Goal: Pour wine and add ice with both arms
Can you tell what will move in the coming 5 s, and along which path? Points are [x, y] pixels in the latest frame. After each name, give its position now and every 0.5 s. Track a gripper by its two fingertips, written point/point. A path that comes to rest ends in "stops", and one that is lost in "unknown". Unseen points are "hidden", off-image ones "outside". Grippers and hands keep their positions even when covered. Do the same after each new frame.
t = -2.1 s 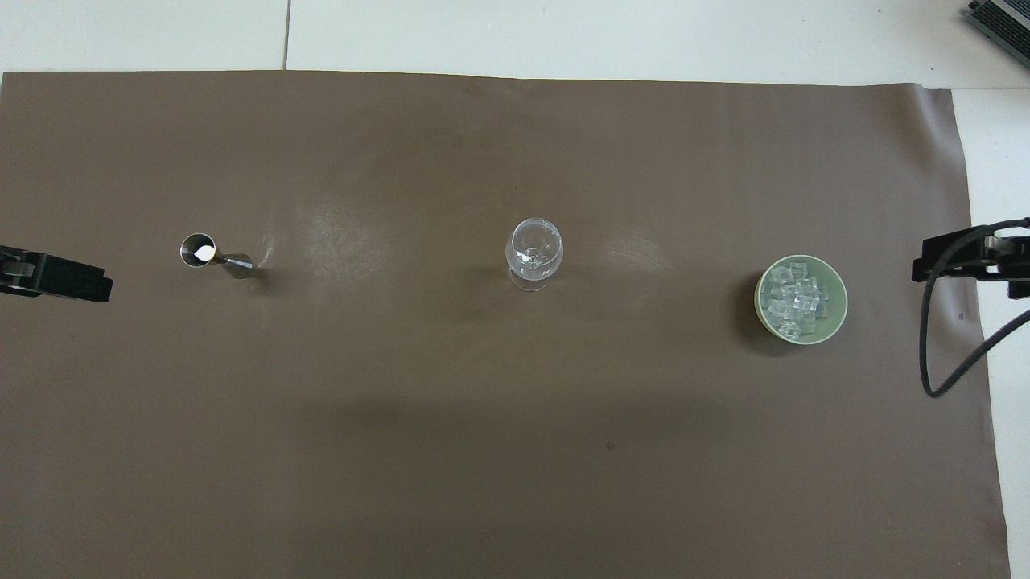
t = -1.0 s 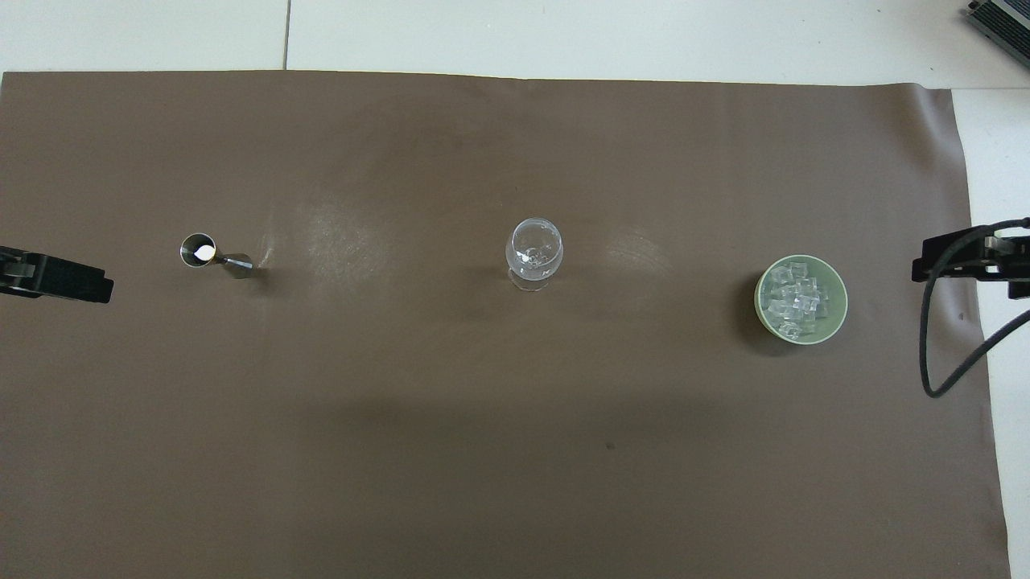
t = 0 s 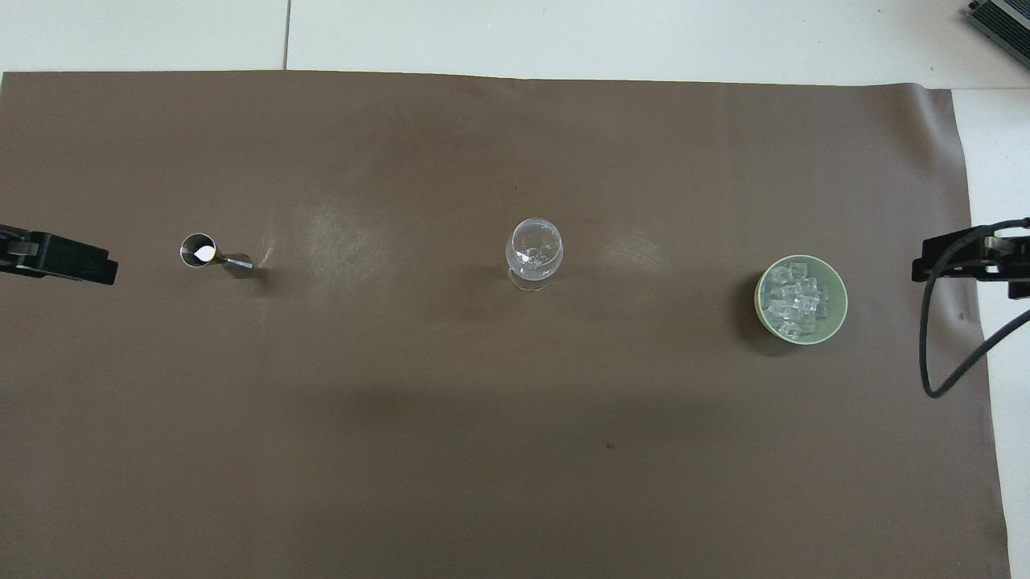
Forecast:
robot's left gripper: [106, 272]/[13, 260] [110, 271]/[18, 260] [128, 232]/[43, 222] [150, 196]/[69, 198] [165, 188]/[93, 211] [171, 177]/[112, 222] [162, 170]/[122, 233] [157, 159]/[138, 226] [149, 154]/[142, 220] [147, 188]/[145, 249] [177, 221]/[178, 276]

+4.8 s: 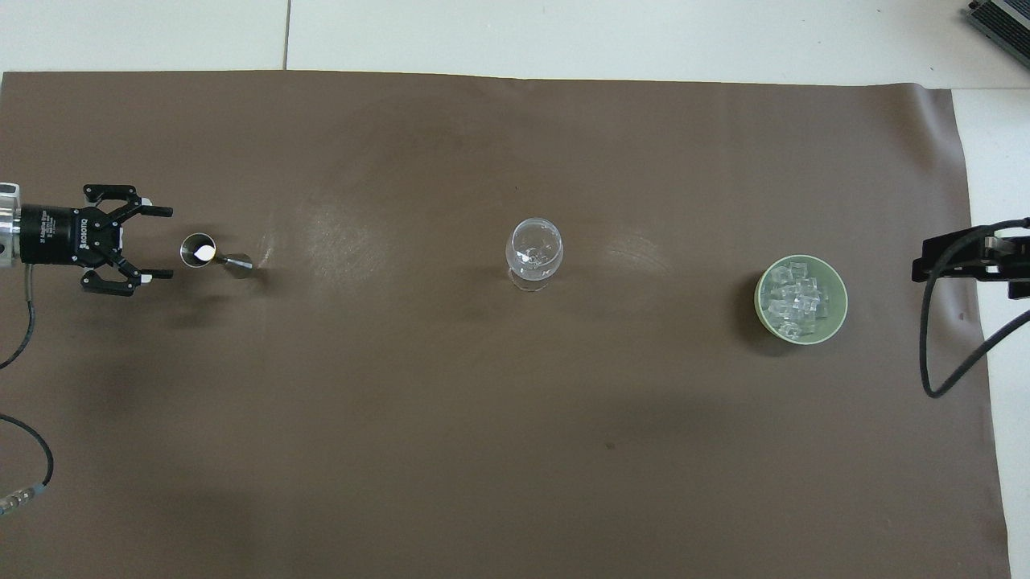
steel jigger: [217, 257] [217, 257] [217, 257] [217, 257] [217, 257] [217, 257] [217, 257] [216, 256] [208, 248] [230, 233] [280, 214]
robot's left gripper: [170, 213]/[171, 270] [185, 233]/[188, 287] [200, 240]/[208, 293] [206, 242]/[223, 295] [208, 243]/[230, 294] [211, 234]/[236, 283] [216, 235]/[238, 279] [223, 248]/[230, 260] [214, 239]/[221, 250] [238, 218]/[244, 231] [290, 205]/[296, 219]

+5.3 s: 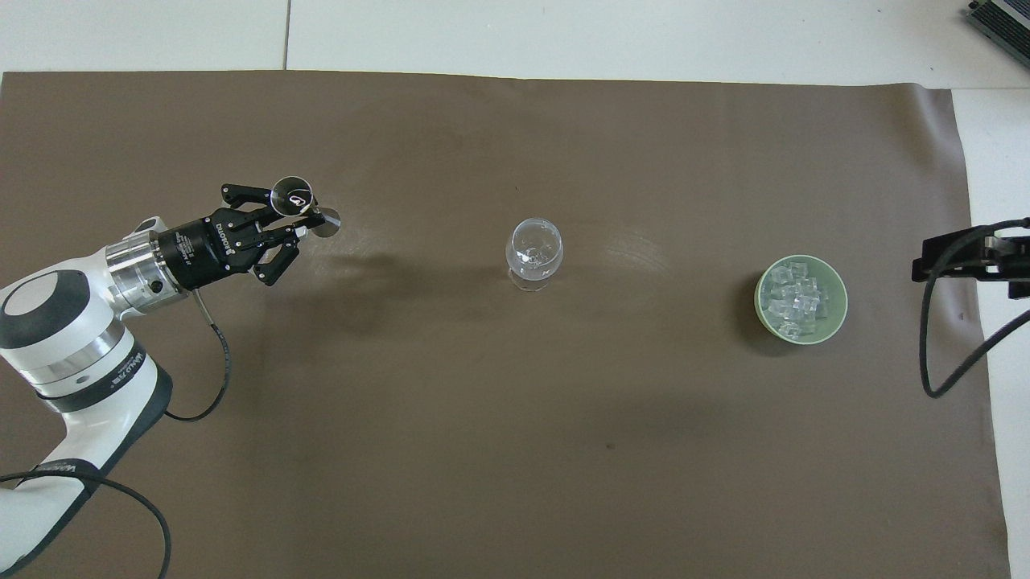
steel jigger: [306, 207] [328, 201] [425, 207] [463, 206] [481, 209] [494, 212] [491, 203] [491, 197] [484, 191] [483, 183] [488, 183]
robot's left gripper: [319, 198]/[325, 212] [370, 191]/[377, 206] [429, 200]/[437, 216] [457, 196]/[466, 212] [475, 197]/[483, 213] [484, 196]/[492, 212] [480, 184]/[486, 200] [481, 178]/[485, 194] [469, 169]/[473, 184] [479, 164]/[480, 179] [484, 163]/[483, 178]

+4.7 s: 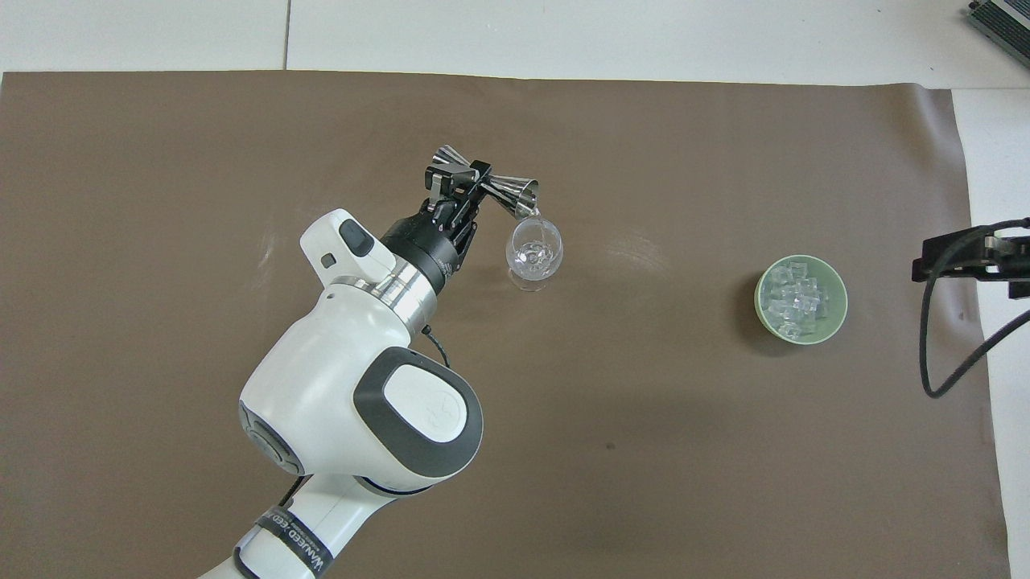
steel jigger: [486, 182] [489, 183] [490, 188] [494, 193] [502, 200] [504, 201] [503, 200] [497, 195] [456, 188] [372, 197] [300, 216]
robot's left gripper: [482, 162]/[482, 177] [488, 167]/[486, 181] [487, 169]/[483, 182] [500, 181]/[494, 191] [504, 183]/[496, 193] [504, 184]/[497, 195] [497, 183]/[493, 196] [490, 173]/[490, 187] [426, 162]/[429, 177] [368, 179]/[373, 195] [303, 199]/[310, 214]
robot's right gripper: [1011, 287]/[920, 271] [1011, 287]/[920, 271] [1011, 287]/[920, 271] [1011, 287]/[920, 271] [1011, 287]/[920, 271] [1011, 287]/[920, 271] [1009, 287]/[918, 271] [983, 284]/[893, 271] [970, 296]/[882, 285] [944, 299]/[863, 293] [934, 306]/[859, 305]

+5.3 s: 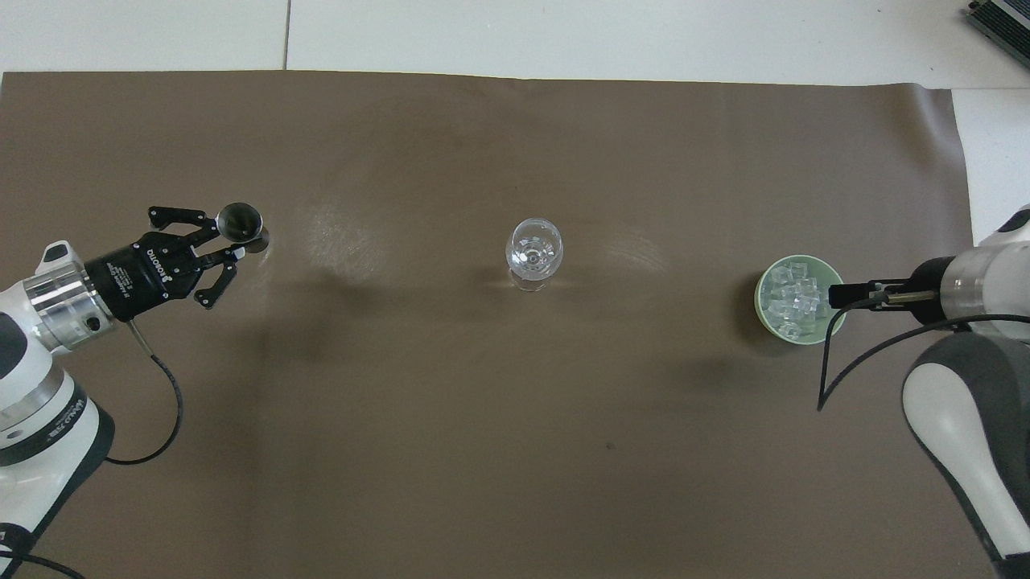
steel jigger: [245, 230] [210, 262] [214, 267] [215, 264] [216, 261] [221, 265] [225, 268] stops
clear ice cube: [797, 309] [797, 309] [797, 309] [797, 309] [797, 309] [797, 309] [797, 309] [797, 309] [797, 309] [805, 292] [734, 261]
robot's left gripper: [252, 217]/[261, 231] [214, 254]/[223, 266] [221, 259]/[229, 269] [221, 255]/[230, 265] [221, 254]/[231, 263] [225, 256]/[234, 265] [230, 259]/[239, 268] [218, 254]/[244, 278] [210, 252]/[248, 288] [210, 252]/[249, 290] [202, 253]/[241, 294]
robot's right gripper: [905, 294]/[836, 295] [860, 289]/[798, 293] [833, 293]/[783, 296] [829, 305]/[781, 308] [821, 306]/[787, 308] [823, 303]/[787, 305] [824, 302]/[788, 304] [814, 304]/[795, 305] [820, 302]/[802, 303] [830, 267]/[809, 265] [734, 248]/[713, 241]

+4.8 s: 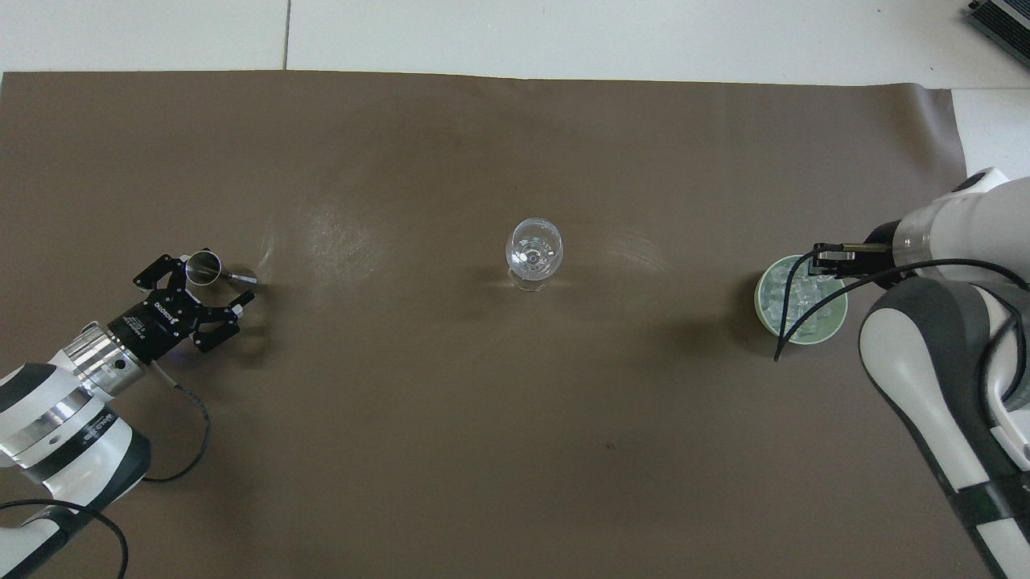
clear ice cube: [814, 275] [650, 246] [560, 233] [545, 241] [537, 242] [530, 249] stops
robot's left gripper: [210, 255]/[248, 294] [193, 253]/[233, 295] [184, 259]/[221, 306] [156, 260]/[192, 312] [109, 262]/[142, 320] [67, 247]/[91, 312] [10, 211]/[13, 283] outside [33, 179]/outside [55, 222]/outside [90, 245]/outside
robot's right gripper: [790, 252]/[768, 247] [662, 242]/[643, 232] [576, 231]/[558, 218] [562, 239]/[544, 227] [556, 230]/[539, 218] [541, 235]/[525, 223] [548, 239]/[518, 217] [561, 233]/[507, 194] [662, 213]/[603, 176] [802, 227]/[732, 202] [884, 268]/[802, 248]

